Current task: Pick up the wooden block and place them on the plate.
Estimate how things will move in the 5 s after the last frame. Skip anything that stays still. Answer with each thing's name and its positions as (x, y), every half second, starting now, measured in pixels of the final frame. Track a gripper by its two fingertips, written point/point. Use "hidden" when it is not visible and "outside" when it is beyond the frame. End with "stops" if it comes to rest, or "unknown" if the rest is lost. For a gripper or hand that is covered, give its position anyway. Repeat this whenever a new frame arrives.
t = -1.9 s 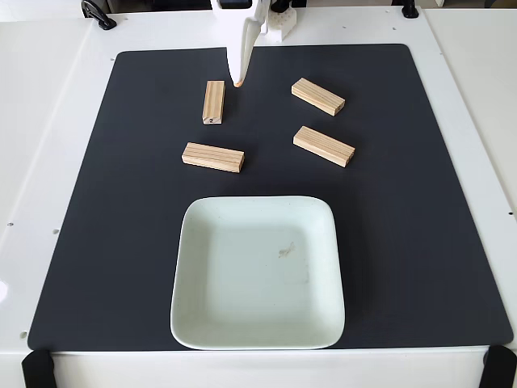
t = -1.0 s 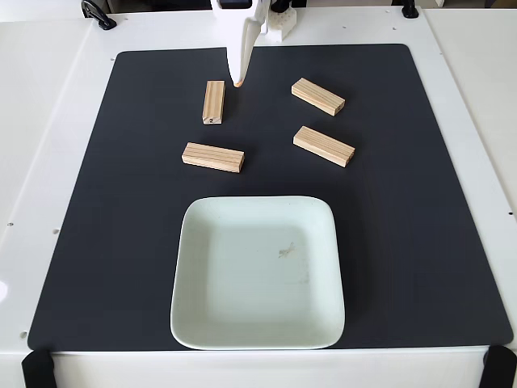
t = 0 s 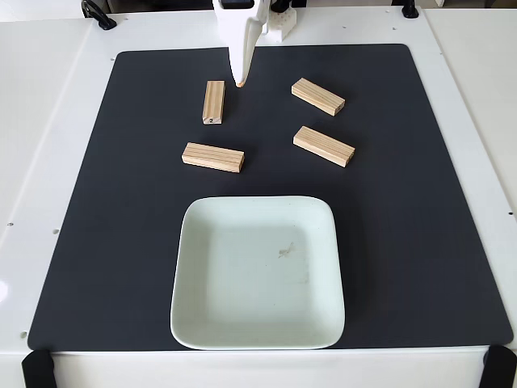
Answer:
gripper: (240, 89)/(240, 89) (239, 89)/(239, 89) (239, 89)/(239, 89) (239, 88)/(239, 88) (231, 54)/(231, 54) (225, 29)/(225, 29) (221, 97)/(221, 97) (224, 125)/(224, 125) (225, 123)/(205, 155) (228, 125)/(209, 158) (231, 130)/(213, 164)

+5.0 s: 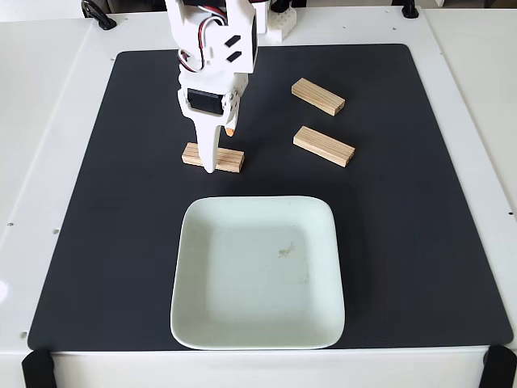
striped wooden block: (213, 158) (213, 158) (213, 158) (213, 158) (213, 158) (220, 142) (247, 198) (250, 277) (250, 294) (253, 296) (256, 297)
gripper: (231, 130)/(213, 164) (230, 136)/(212, 170) (220, 145)/(205, 180) (217, 151)/(205, 185) (218, 151)/(215, 161) (223, 131)/(220, 140) (252, 200)/(251, 205) (257, 279)/(257, 285) (258, 297)/(257, 303) (258, 298)/(256, 310) (258, 296)/(255, 323)

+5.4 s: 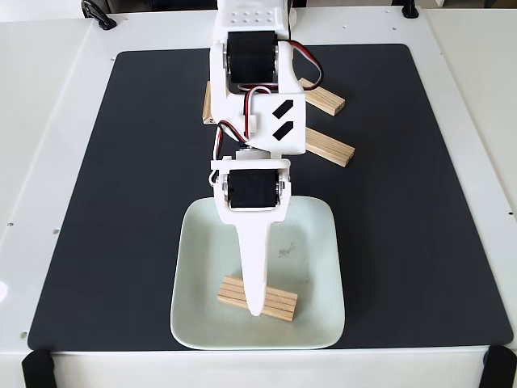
gripper: (258, 298)/(256, 314) (265, 288)/(265, 288) (295, 160)/(295, 160) outside outside (223, 27)/(223, 27) (209, 54)/(210, 54) (219, 49)/(219, 49) (218, 75)/(218, 75) (204, 82)/(204, 82) (201, 85)/(236, 90)

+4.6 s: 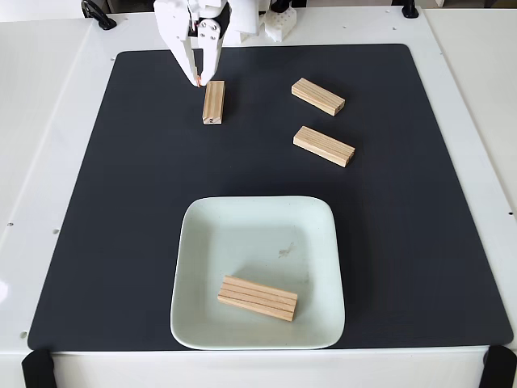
gripper: (201, 83)/(202, 83) (199, 85)/(237, 89) (187, 81)/(243, 88) (196, 94)/(250, 100) (202, 101)/(254, 106) (204, 116)/(256, 120) (209, 112)/(261, 115) (215, 108)/(266, 110) (214, 108)/(266, 110) (218, 101)/(269, 102) (220, 102)/(238, 102)

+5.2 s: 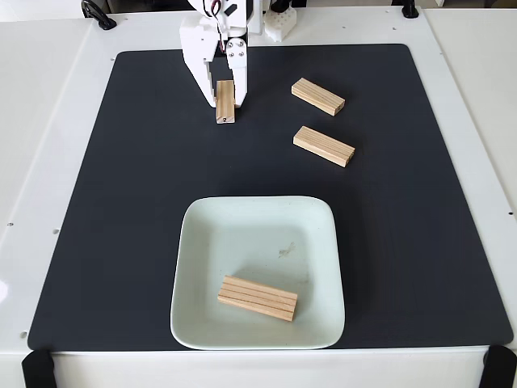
wooden block marked 2: (225, 102) (223, 102) (245, 108) (287, 144) (278, 214) (260, 278) (258, 288) (258, 297) (262, 317) stops
gripper: (220, 101)/(232, 102) (213, 106)/(224, 107) (223, 113)/(237, 115) (276, 142)/(290, 141) (284, 237)/(293, 241) (252, 281)/(254, 288) (253, 293)/(253, 300) (253, 294)/(253, 306) (253, 284)/(253, 320) (254, 256)/(254, 257) (276, 137)/(276, 136)

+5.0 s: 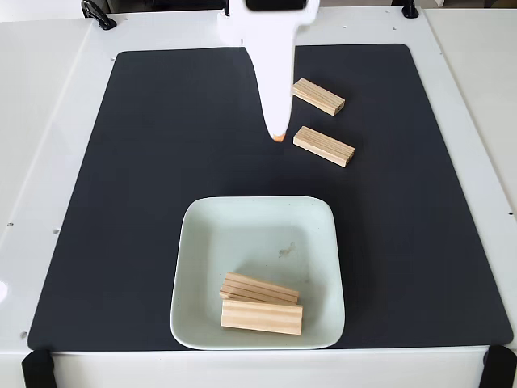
gripper: (276, 137)/(276, 136) (291, 33)/(291, 32) (305, 57)/(305, 56) (308, 66)/(309, 66) (302, 58)/(303, 58) (294, 60)/(331, 43) (289, 98)/(327, 76) (297, 97)/(334, 75) (299, 97)/(335, 75) (303, 98)/(336, 75) (305, 98)/(336, 75)

